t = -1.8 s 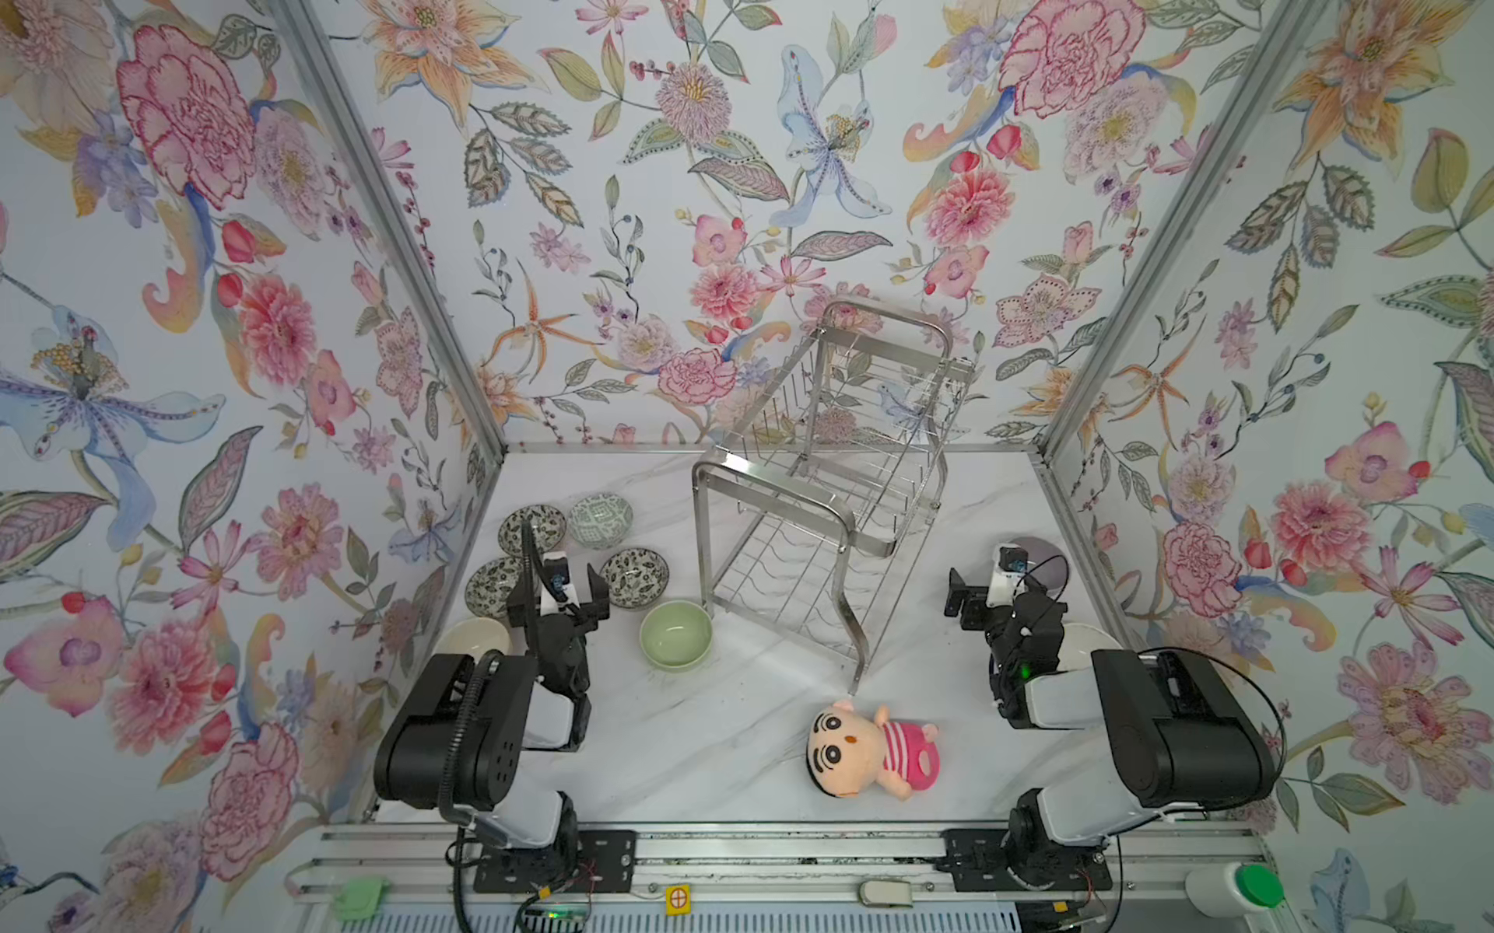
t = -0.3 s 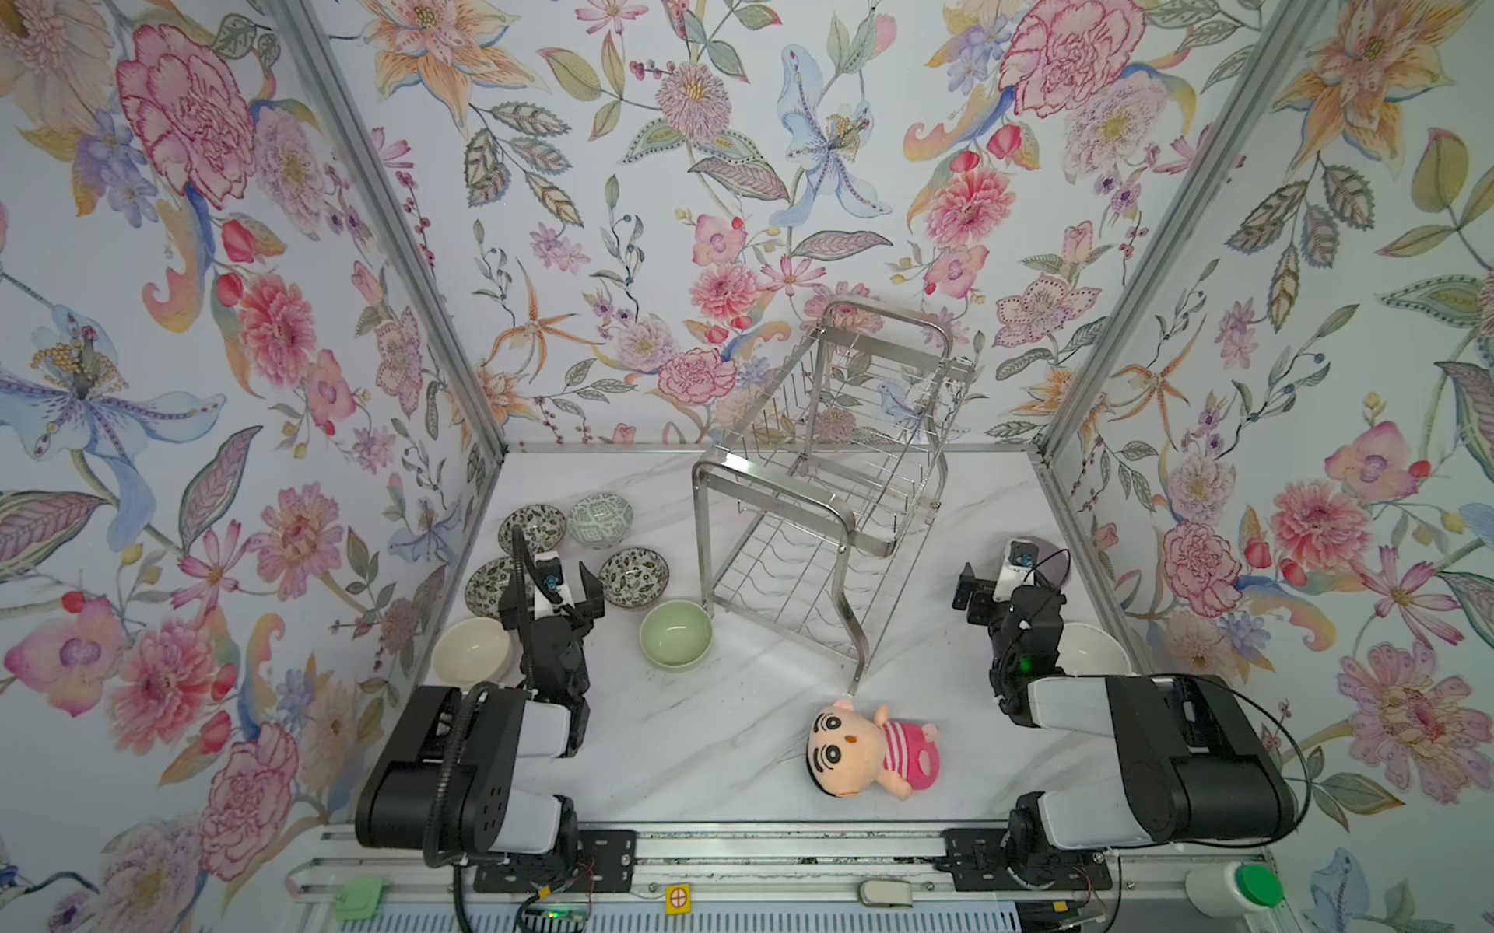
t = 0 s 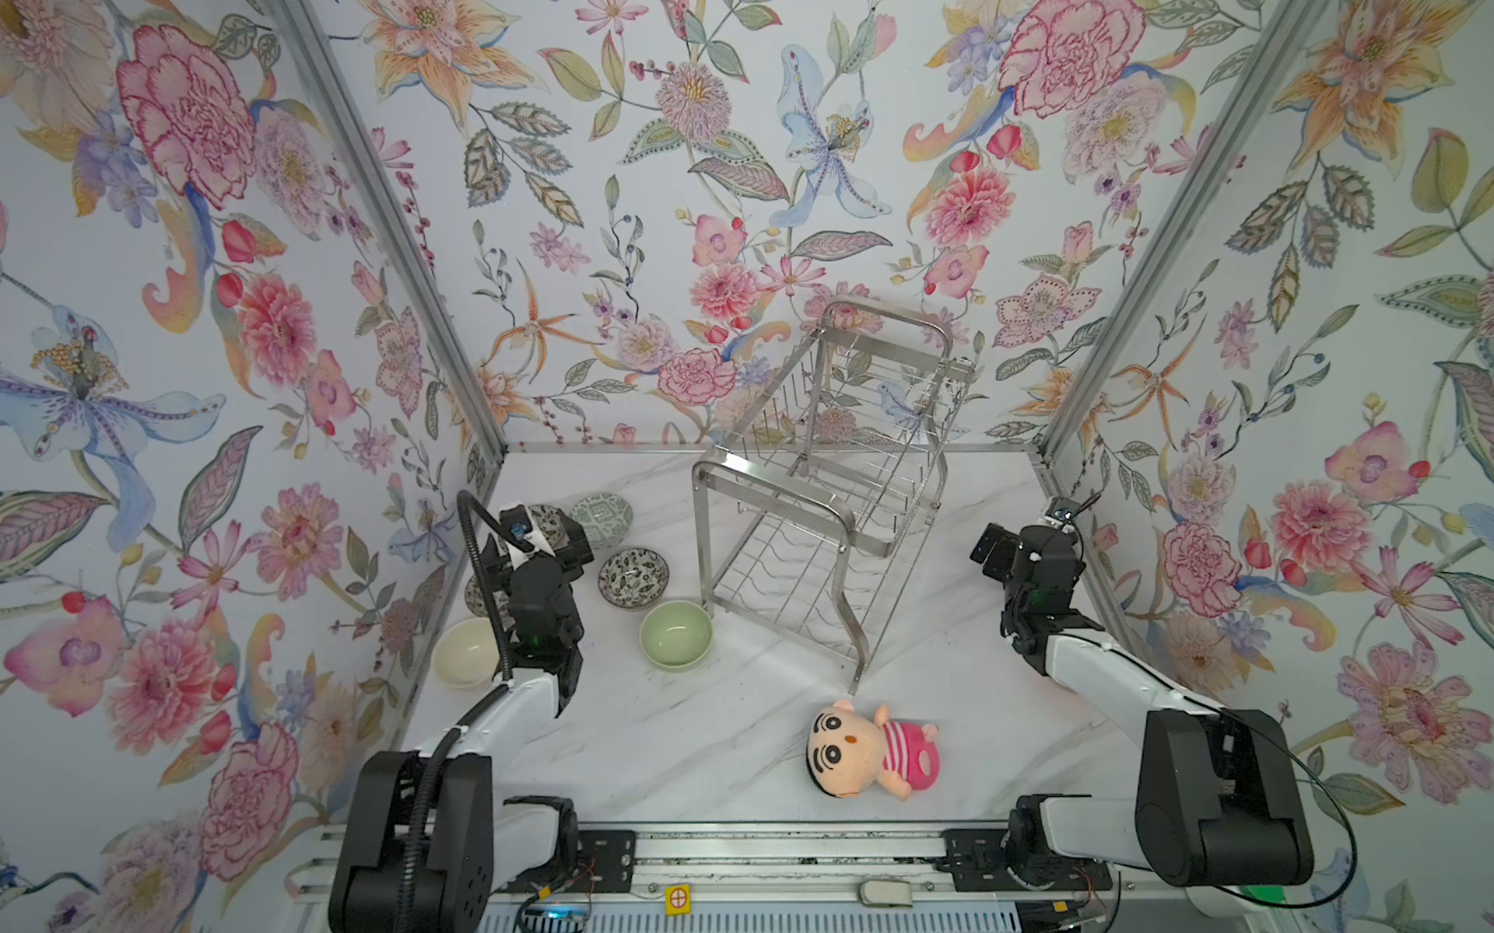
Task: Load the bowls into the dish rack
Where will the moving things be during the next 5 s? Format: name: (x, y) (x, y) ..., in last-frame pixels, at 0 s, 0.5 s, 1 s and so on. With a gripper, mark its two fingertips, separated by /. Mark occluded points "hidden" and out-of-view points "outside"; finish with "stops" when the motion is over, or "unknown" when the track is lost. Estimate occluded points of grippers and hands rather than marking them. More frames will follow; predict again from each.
steel two-tier dish rack: (829, 485) (829, 485) (829, 485) (829, 484) (829, 483) (834, 478) (842, 471) (850, 463) stops
robot's left gripper: (495, 537)/(559, 514) (563, 553)/(617, 529) (592, 575)/(642, 552) (608, 576)/(658, 557) (617, 576)/(669, 560) (631, 565)/(686, 555) (636, 564)/(692, 557) (677, 567)/(734, 570) (751, 590)/(809, 602) (793, 584)/(852, 590) (771, 574)/(829, 567)
robot's right gripper: (995, 528)/(1054, 553) (899, 557)/(947, 576) (876, 575)/(906, 595) (880, 573)/(898, 591) (884, 578)/(894, 591) (889, 577)/(895, 589) (902, 575)/(906, 587) (899, 566)/(902, 585) (909, 566)/(928, 612) (931, 551)/(965, 594) (949, 554)/(986, 596)

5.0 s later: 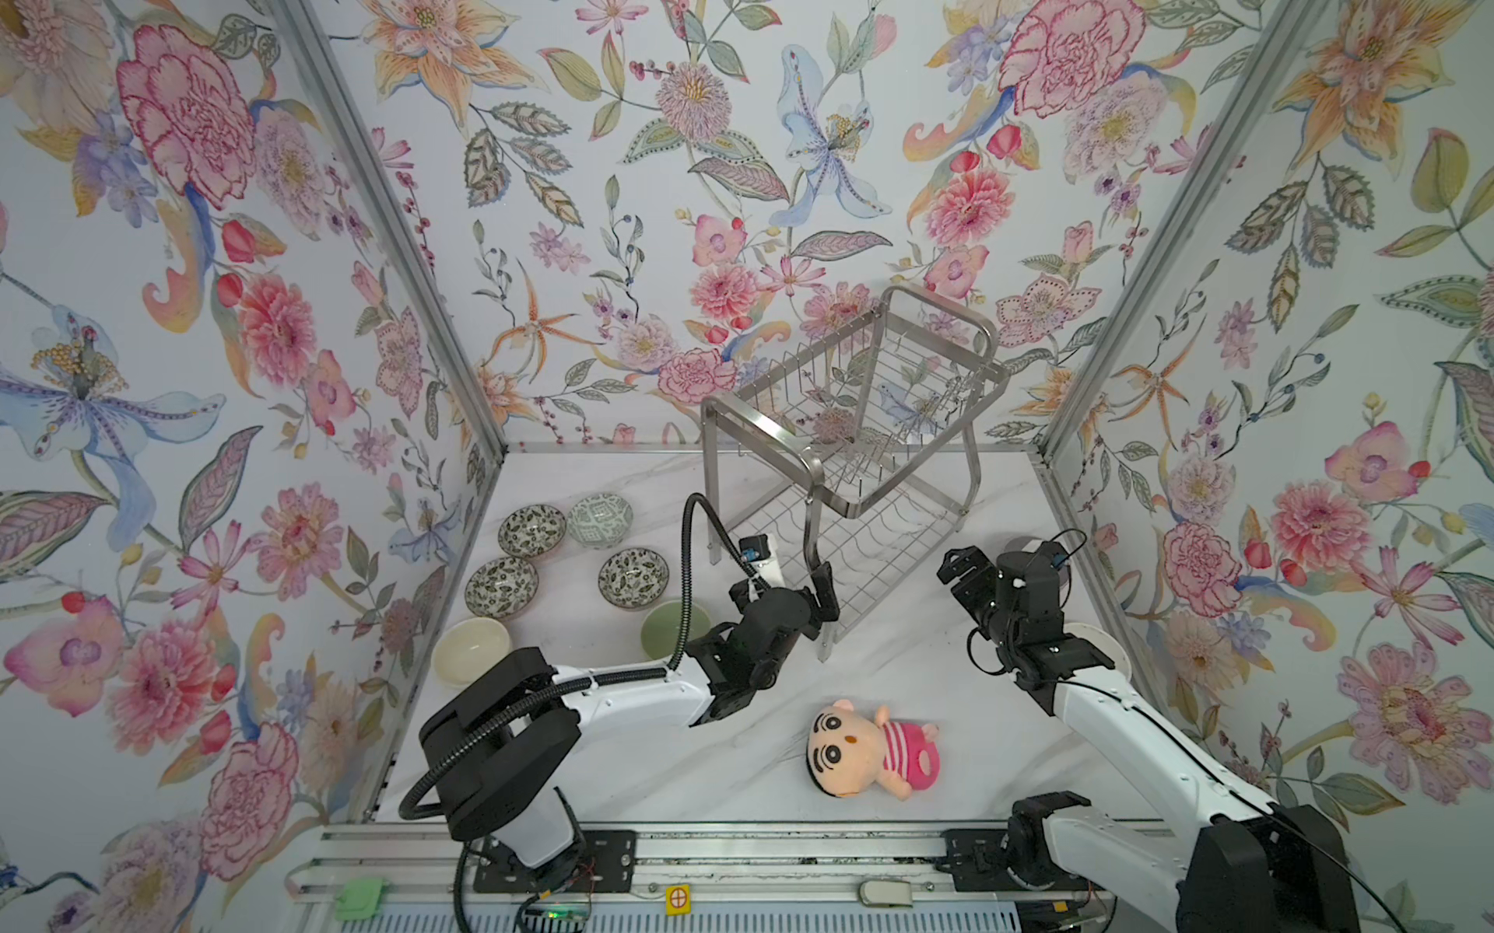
steel two-tier dish rack: (847, 460) (830, 454) (819, 451) (817, 450) (813, 450) (818, 453) (839, 457) (850, 452) stops
robot's left gripper: (767, 572)/(826, 565) (713, 554)/(771, 543) (692, 545)/(748, 535) (699, 544)/(750, 539) (694, 541)/(742, 537) (687, 539)/(735, 536) (691, 533)/(737, 532) (688, 528)/(732, 525) (692, 514)/(741, 515) (712, 514)/(727, 515) (715, 517)/(728, 519)
robot's right gripper: (949, 554)/(986, 596) (970, 543)/(1011, 583) (939, 489)/(982, 513) (921, 463)/(952, 475) (926, 465)/(946, 469) (931, 491)/(949, 495) (946, 514)/(963, 519) stops

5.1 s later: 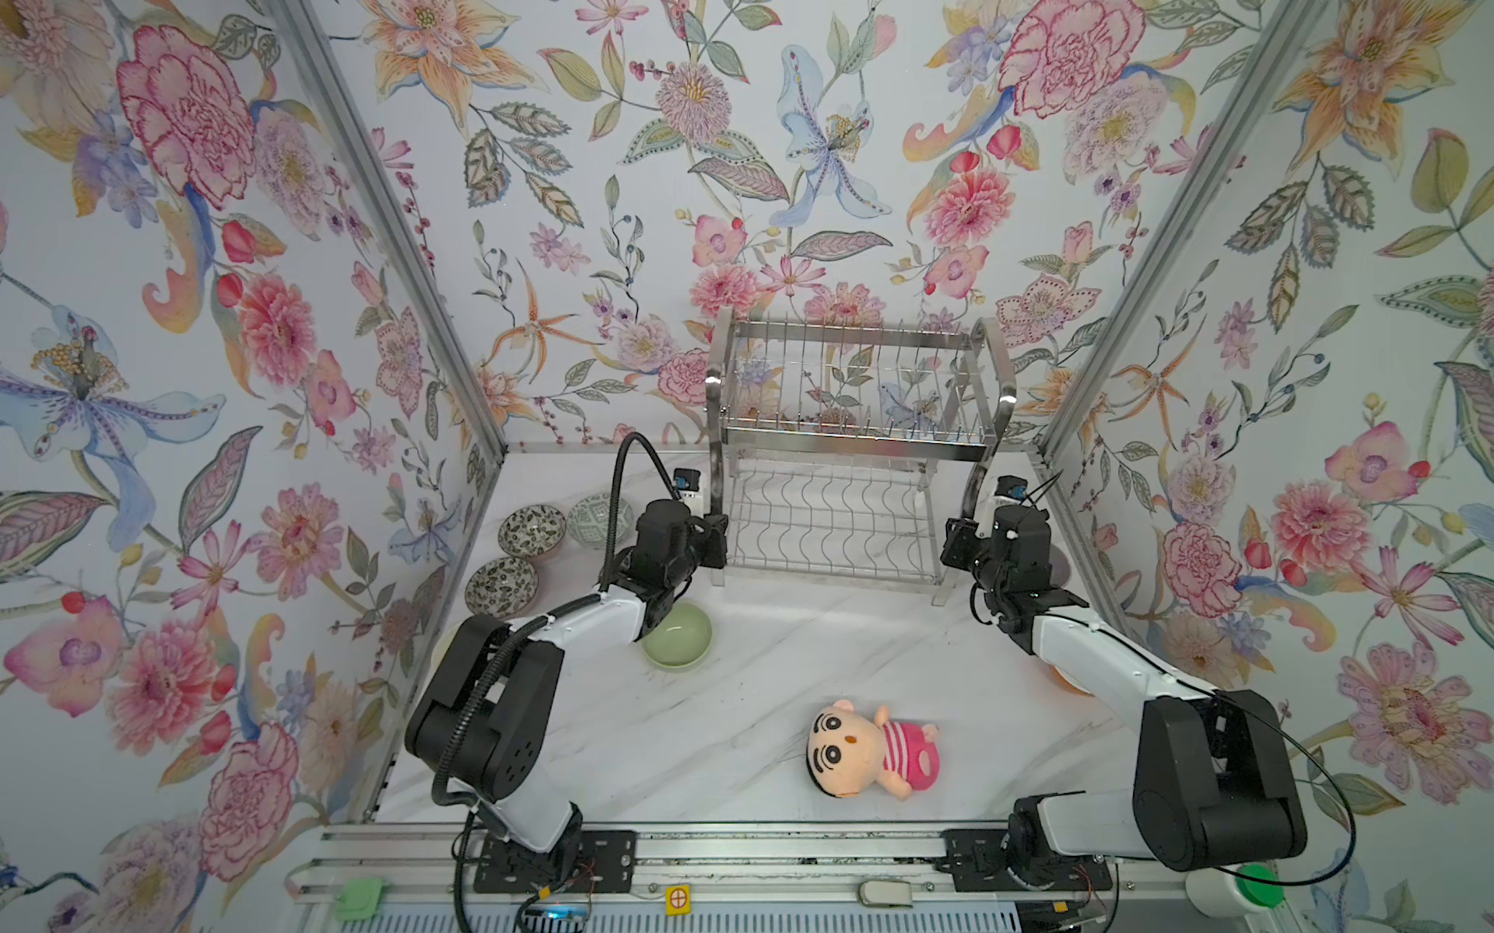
robot's left gripper: (715, 517)/(728, 519) (715, 530)/(728, 531) (713, 529)/(735, 529) (687, 527)/(740, 528) (651, 552)/(710, 551) (652, 605)/(710, 607) (689, 637)/(725, 644) (721, 637)/(725, 638) (821, 649)/(825, 651) (852, 645)/(858, 649) (848, 642)/(863, 651)
robot's right gripper: (949, 523)/(964, 527) (950, 523)/(966, 527) (950, 521)/(968, 525) (945, 527)/(988, 545) (928, 541)/(982, 557) (869, 580)/(926, 579) (872, 580)/(929, 580) (889, 577)/(946, 580) (934, 564)/(991, 580) (960, 570)/(1015, 591) (957, 570)/(1011, 591)

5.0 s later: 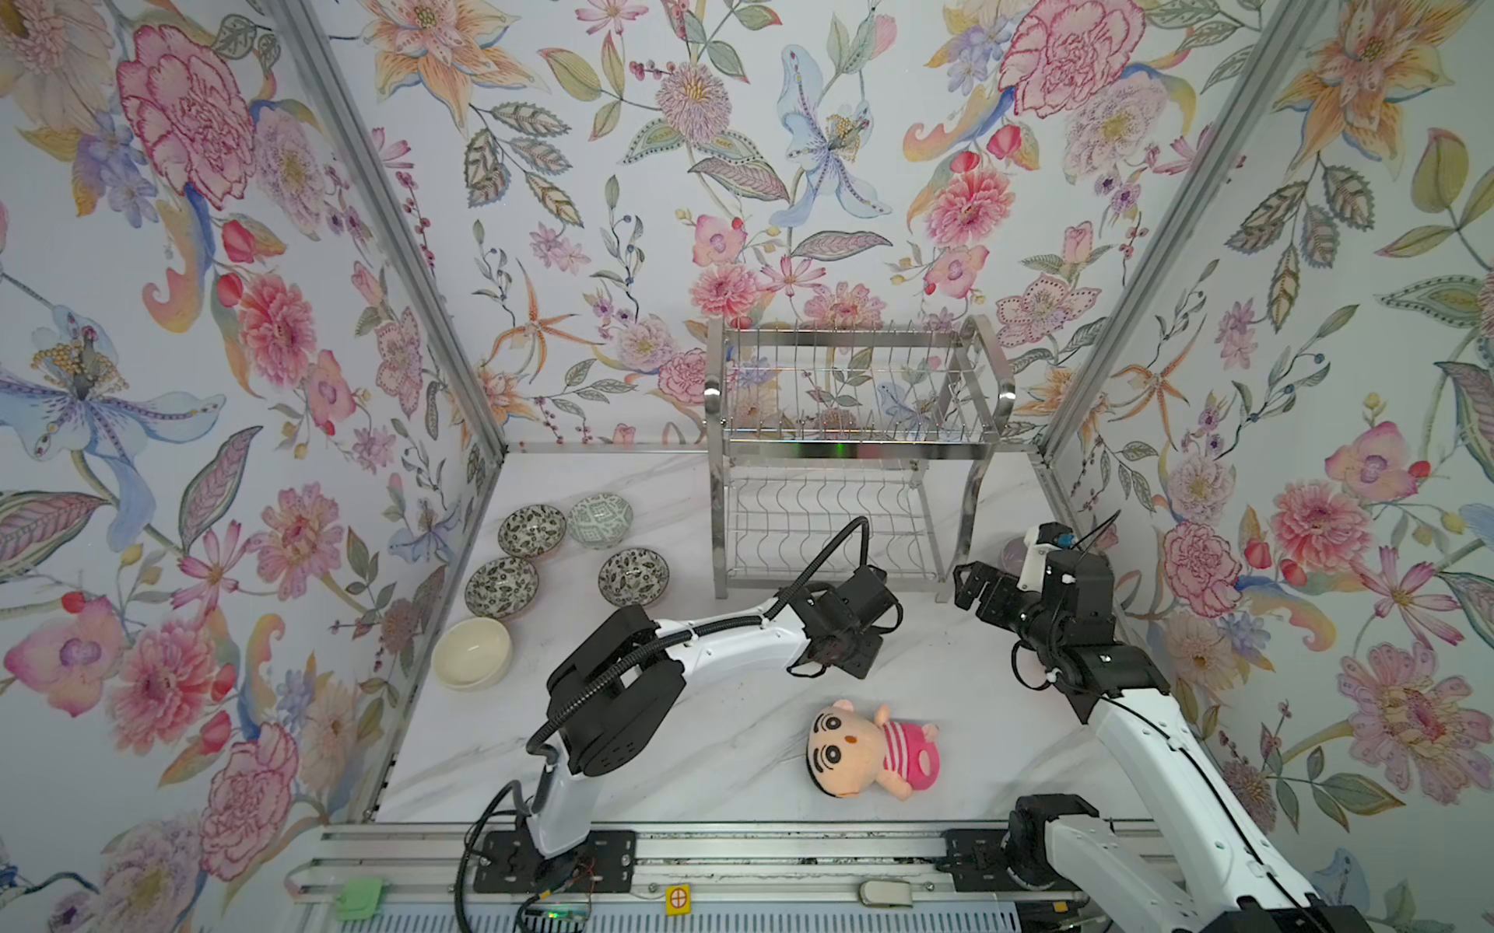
plain green bowl: hidden hidden (829, 627) (829, 627) hidden hidden (796, 599) (792, 576) (793, 546) (794, 532) (782, 510)
robot's left gripper: (848, 642)/(863, 651) (839, 604)/(883, 628) (738, 583)/(795, 597) (702, 625)/(751, 628) (704, 627)/(748, 631) (699, 636)/(741, 637) (699, 634)/(742, 636) (702, 600)/(745, 609) (709, 574)/(756, 586) (708, 541)/(763, 563) (712, 539)/(766, 571)
robot's right gripper: (957, 570)/(1011, 591) (955, 572)/(1008, 593) (879, 582)/(935, 587) (795, 619)/(840, 606) (776, 634)/(798, 627) (789, 642)/(795, 640) (769, 637)/(772, 636) (766, 581)/(768, 581) (771, 540)/(773, 540) (778, 522)/(780, 523) (768, 498)/(769, 499)

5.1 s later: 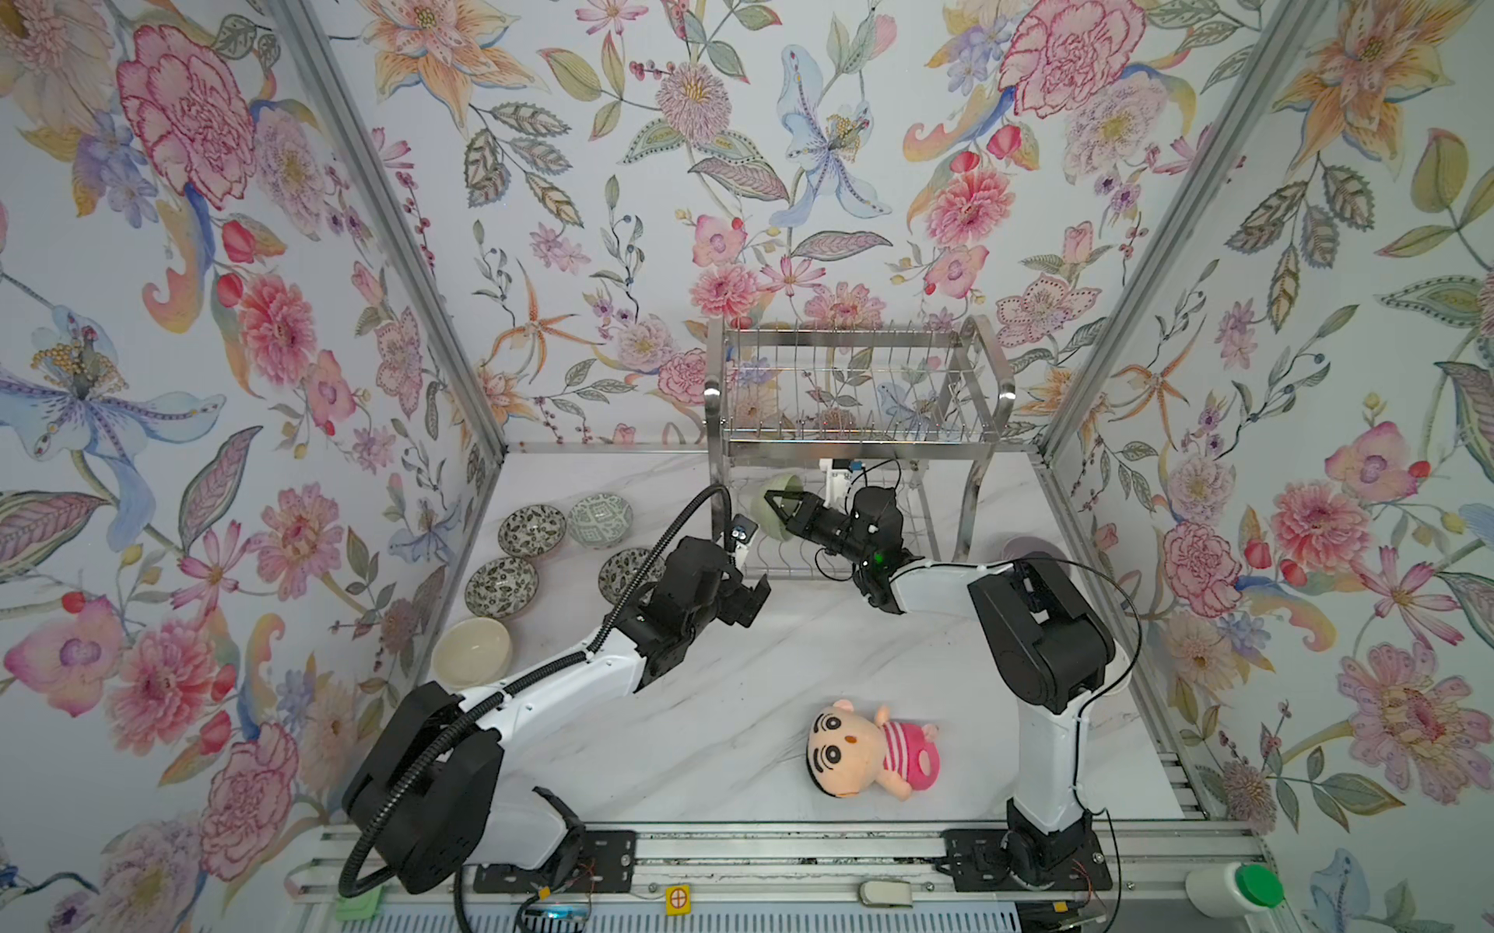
plain green bowl: (780, 506) (763, 490) (754, 483) stops
robot's right gripper: (766, 494)/(768, 495) (754, 476)/(755, 477) (751, 468)/(753, 468) (746, 453)/(747, 454) (742, 453)/(743, 454) (739, 453)/(740, 454) (741, 458)/(742, 459) (742, 464)/(743, 465) (742, 468)/(744, 469) (739, 475)/(741, 478) (738, 478)/(742, 482)

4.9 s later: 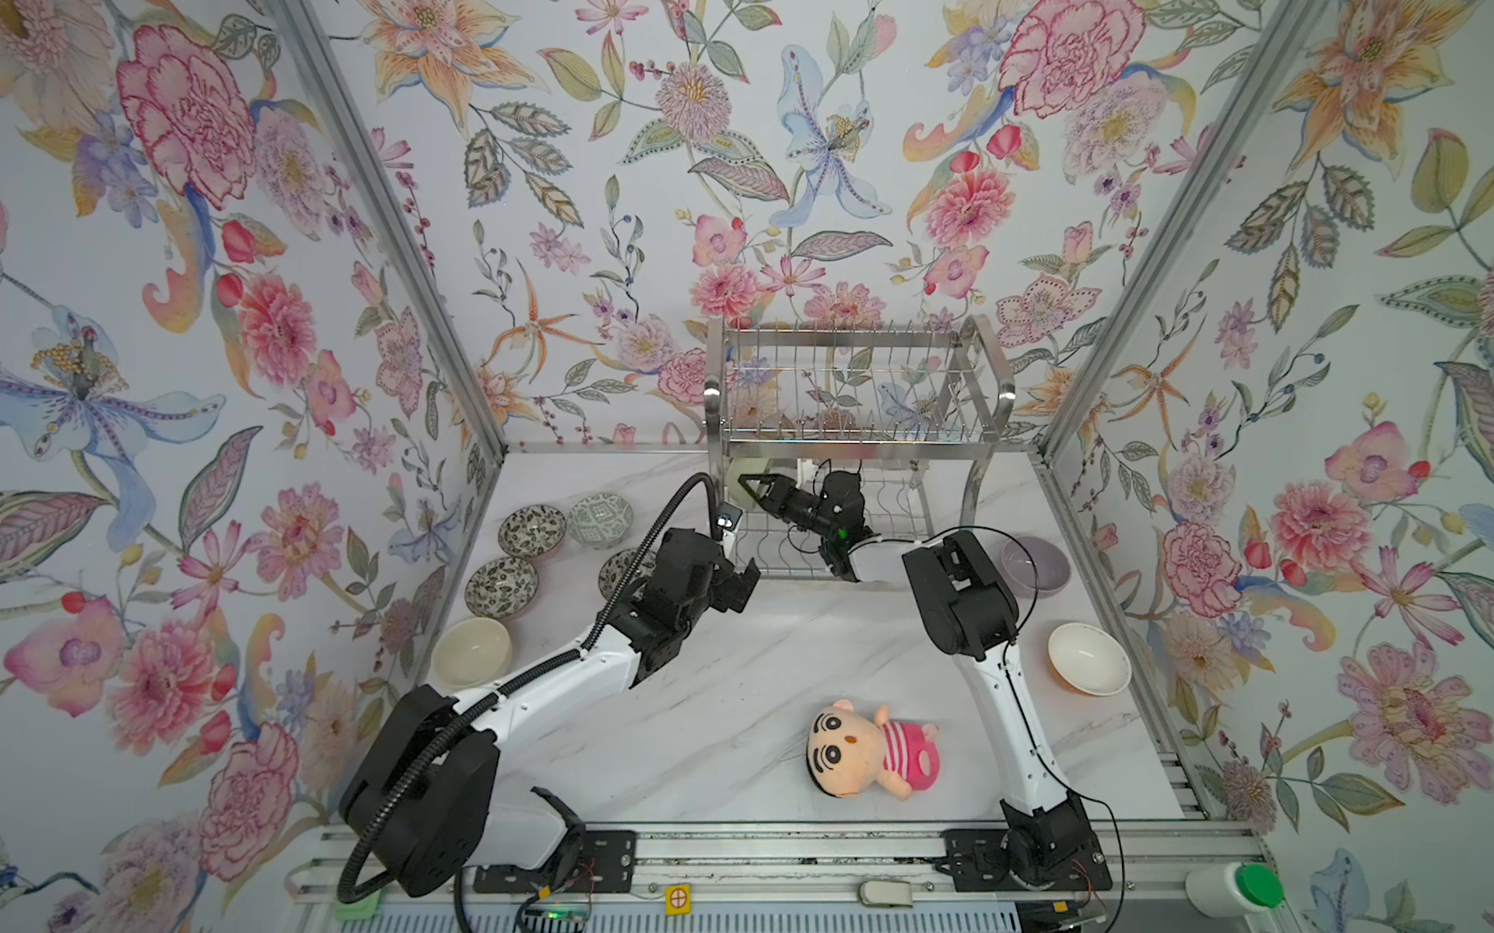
robot's left gripper: (694, 533)/(749, 560) (694, 533)/(749, 560) (694, 533)/(749, 561) (695, 533)/(750, 561) (695, 533)/(750, 561) (694, 530)/(750, 558) (692, 529)/(749, 557) (687, 524)/(747, 548) (667, 541)/(731, 558) (740, 574)/(797, 600) (803, 553)/(859, 584)
robot's right gripper: (738, 478)/(742, 481) (740, 476)/(746, 480) (742, 481)/(750, 484) (738, 486)/(748, 488) (738, 486)/(754, 488) (751, 498)/(775, 500) (762, 504)/(794, 507) (776, 515)/(819, 513) (803, 540)/(853, 534) (890, 560)/(950, 564) (1024, 569)/(1082, 611)

